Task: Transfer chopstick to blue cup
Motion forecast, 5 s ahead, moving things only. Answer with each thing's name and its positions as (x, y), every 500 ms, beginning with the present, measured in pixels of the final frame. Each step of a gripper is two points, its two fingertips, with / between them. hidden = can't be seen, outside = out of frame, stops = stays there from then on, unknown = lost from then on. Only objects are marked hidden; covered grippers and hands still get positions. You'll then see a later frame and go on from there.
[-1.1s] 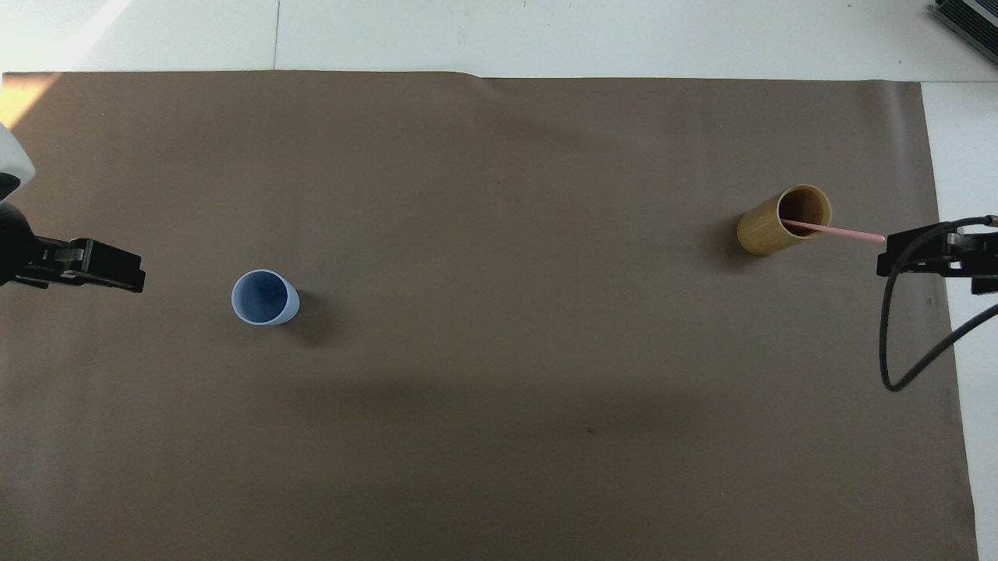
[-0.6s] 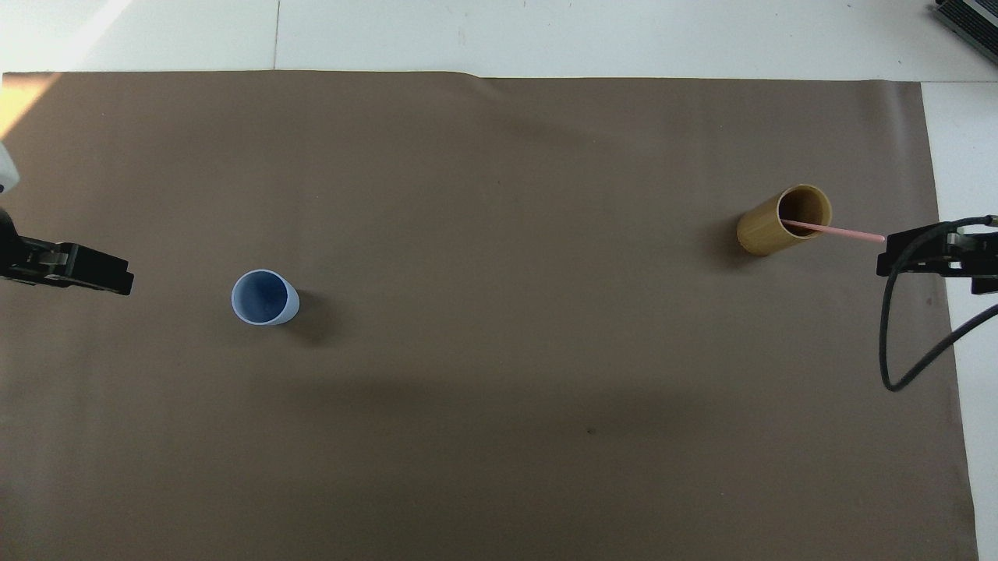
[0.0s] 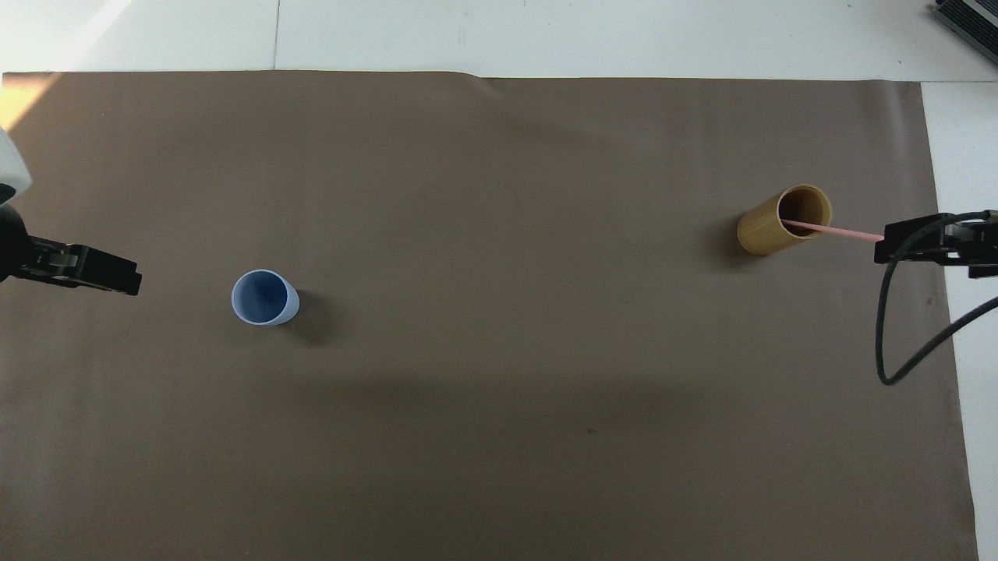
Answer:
blue cup: (265, 298) (265, 298) (265, 298) (265, 296) (273, 285) (400, 280) (503, 296) (539, 308) stops
pink chopstick: (820, 228) (820, 228) (820, 228) (820, 228) (820, 228) (820, 229) (819, 229) (819, 226) (838, 224) (814, 241) (708, 276)
robot's left gripper: (129, 281)/(39, 270) (191, 260)/(116, 257) (242, 288)/(178, 288) (244, 289)/(215, 289) (235, 279)/(232, 279) (362, 272)/(359, 273) (485, 293)/(482, 294) (511, 308)/(508, 308) (529, 307)/(496, 307) (464, 252)/(399, 260) (316, 241)/(243, 242)
robot's right gripper: (972, 265)/(883, 252) (958, 252)/(871, 245) (956, 242)/(871, 238) (938, 242)/(868, 241) (910, 248)/(862, 246) (880, 236)/(868, 235) (878, 235)/(865, 233) (864, 236)/(860, 235) (898, 229)/(893, 228) (908, 246)/(902, 244) (691, 290)/(683, 287)

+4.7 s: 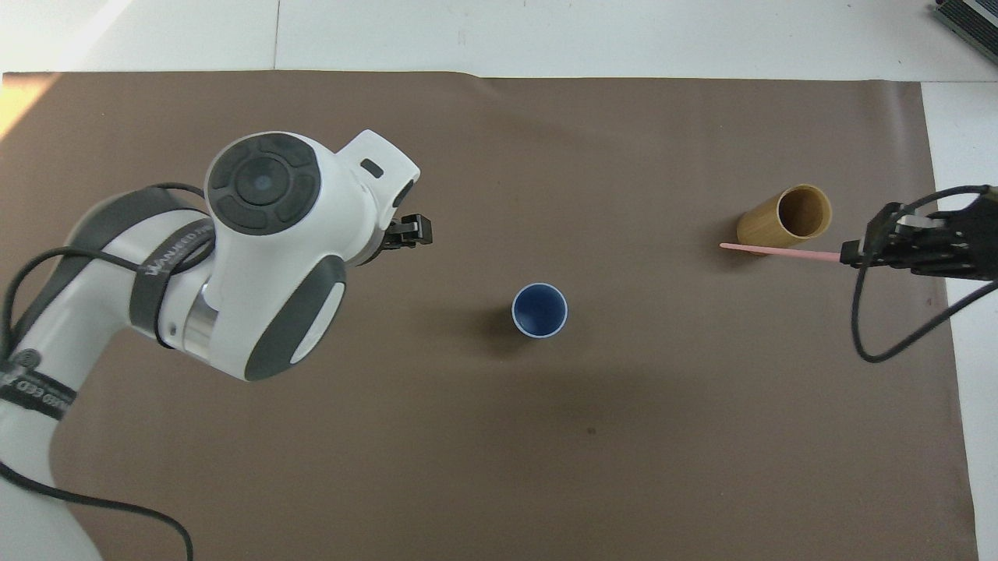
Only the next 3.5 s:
pink chopstick: (789, 252) (663, 289) (543, 324) (542, 326) (552, 340) stops
robot's left gripper: (405, 237)/(337, 245) (269, 246)/(193, 245) (170, 260)/(87, 257) (94, 277)/outside (94, 283)/(1, 275) (95, 283)/(2, 276) (98, 291)/(6, 284) (92, 291)/(0, 285)
robot's right gripper: (850, 256)/(843, 253) (635, 307)/(627, 304) (568, 332)/(561, 329) (557, 336)/(551, 334) (609, 318)/(556, 302) (772, 262)/(703, 242) (940, 269)/(851, 252) (958, 272)/(865, 258)

